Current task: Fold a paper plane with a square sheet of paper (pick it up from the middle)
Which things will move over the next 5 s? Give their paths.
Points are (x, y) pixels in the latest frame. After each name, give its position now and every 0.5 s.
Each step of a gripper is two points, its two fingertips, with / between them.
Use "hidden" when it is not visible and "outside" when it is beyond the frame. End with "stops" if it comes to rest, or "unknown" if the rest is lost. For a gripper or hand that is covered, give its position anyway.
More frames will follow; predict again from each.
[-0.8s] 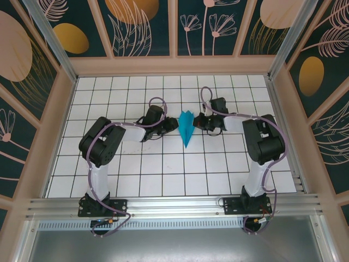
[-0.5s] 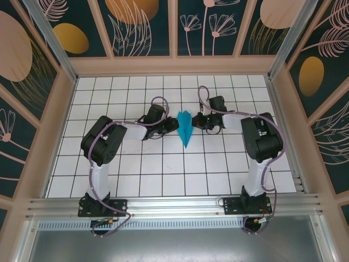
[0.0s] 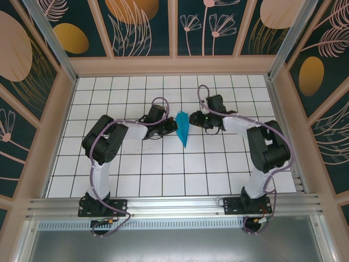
robot's left gripper: (176, 127)/(177, 127) (177, 127)/(177, 127) (177, 127)/(177, 127) (177, 127)/(177, 127) (177, 127)/(177, 127) (177, 127)/(177, 127) (177, 127)/(177, 127) (177, 127)/(177, 127) (177, 127)/(177, 127) (169, 124)/(174, 121) (153, 124)/(164, 118)
robot's right gripper: (190, 121)/(196, 122) (180, 128)/(186, 128) (182, 126)/(187, 126) (183, 127)/(192, 127) (184, 128)/(194, 129) (182, 131)/(191, 133) (180, 132)/(188, 133) (179, 132)/(186, 134) (181, 132)/(186, 133) (186, 132)/(187, 132) (187, 131)/(189, 131)

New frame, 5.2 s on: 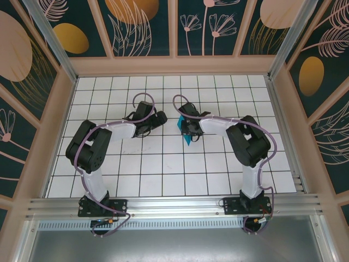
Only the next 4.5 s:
blue folded paper plane: (185, 125) (185, 120) (185, 111) stops
robot's left gripper: (150, 125)/(163, 118) (140, 125)/(155, 117) (137, 126)/(152, 118) (137, 126)/(152, 118) (135, 123)/(150, 115) (99, 114)/(117, 103) (76, 131)/(94, 120) (88, 123)/(107, 117) (91, 121)/(110, 117) (92, 120)/(112, 116)
robot's right gripper: (187, 131)/(189, 131) (187, 121)/(187, 121) (187, 116)/(188, 116) (184, 116)/(189, 117) (183, 101)/(194, 103) (229, 93)/(247, 102) (250, 122)/(268, 132) (242, 117)/(260, 122) (236, 117)/(254, 120) (236, 117)/(254, 120)

